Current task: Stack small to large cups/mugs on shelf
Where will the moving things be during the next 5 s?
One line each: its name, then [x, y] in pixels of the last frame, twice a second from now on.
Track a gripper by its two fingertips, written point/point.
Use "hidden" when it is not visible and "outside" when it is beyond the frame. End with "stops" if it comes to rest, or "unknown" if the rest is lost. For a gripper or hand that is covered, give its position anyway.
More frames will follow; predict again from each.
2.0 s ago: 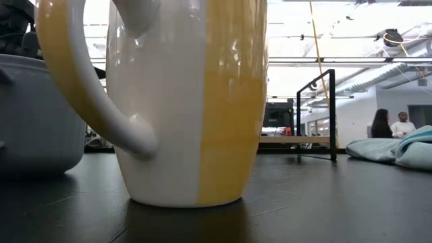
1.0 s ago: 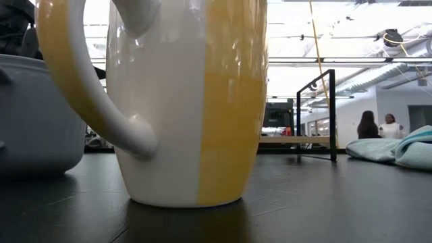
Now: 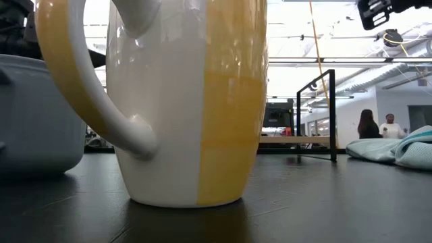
left gripper: [121, 61]/[117, 61] [123, 59]/[119, 59] [126, 50]/[121, 50] [129, 40]/[124, 40] [147, 31]/[131, 31] [167, 33]/[136, 33] [186, 41]/[143, 41] [193, 57]/[150, 57] [196, 71]/[152, 71] [196, 81]/[152, 81] [196, 91]/[152, 91]
right gripper: outside outside outside [431, 24]/[431, 32] [431, 24]/[431, 32] [431, 25]/[431, 34] [431, 31]/[431, 39] [431, 35]/[431, 43] stops

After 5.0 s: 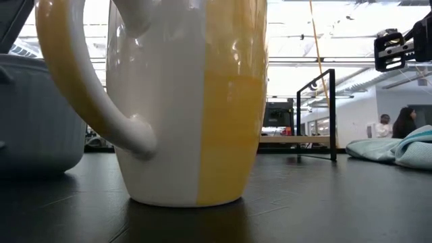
left gripper: [196, 91]/[152, 91] [196, 98]/[154, 98] [196, 101]/[155, 101] [196, 101]/[155, 101] [196, 101]/[155, 101] [196, 102]/[155, 102] [193, 107]/[158, 107] [190, 108]/[161, 108] [185, 108]/[166, 108] [181, 108]/[170, 108] [180, 106]/[171, 106]

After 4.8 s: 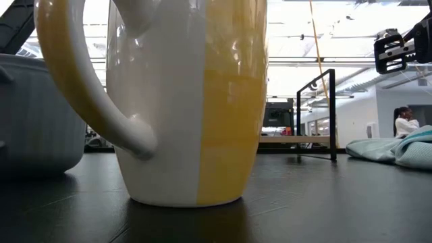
left gripper: [180, 108]/[171, 108] [180, 104]/[171, 104] [180, 100]/[171, 100] [180, 88]/[171, 88] [180, 75]/[171, 75] [180, 71]/[171, 71] stops

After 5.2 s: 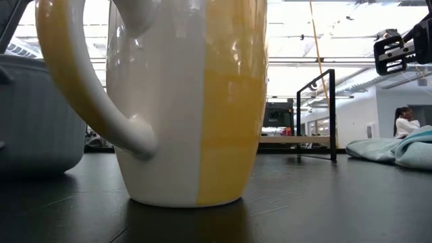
left gripper: [180, 71]/[171, 71] [180, 71]/[171, 71] [180, 74]/[171, 74] [180, 76]/[171, 76] [180, 79]/[171, 79] [180, 81]/[171, 81] stops

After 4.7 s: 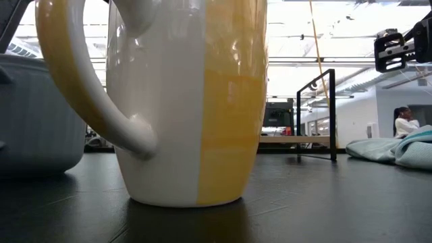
left gripper: [180, 81]/[171, 81] [180, 87]/[171, 87] [180, 92]/[171, 92] [180, 96]/[171, 96] [180, 99]/[171, 99] [180, 101]/[171, 101] [180, 101]/[171, 101] [180, 101]/[171, 101] [180, 95]/[171, 95] [180, 81]/[171, 81] [180, 74]/[171, 74]

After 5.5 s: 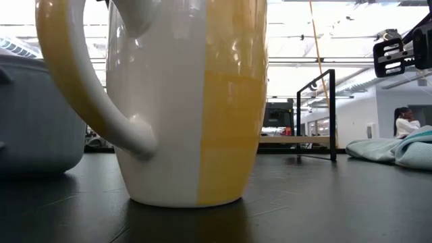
left gripper: [180, 74]/[171, 74] [180, 81]/[171, 81] [181, 84]/[173, 84] [183, 86]/[175, 86] [186, 88]/[171, 88] [190, 88]/[164, 88] [194, 86]/[162, 86] [196, 75]/[162, 75] [196, 60]/[162, 60] [196, 51]/[162, 51] [196, 47]/[162, 47]

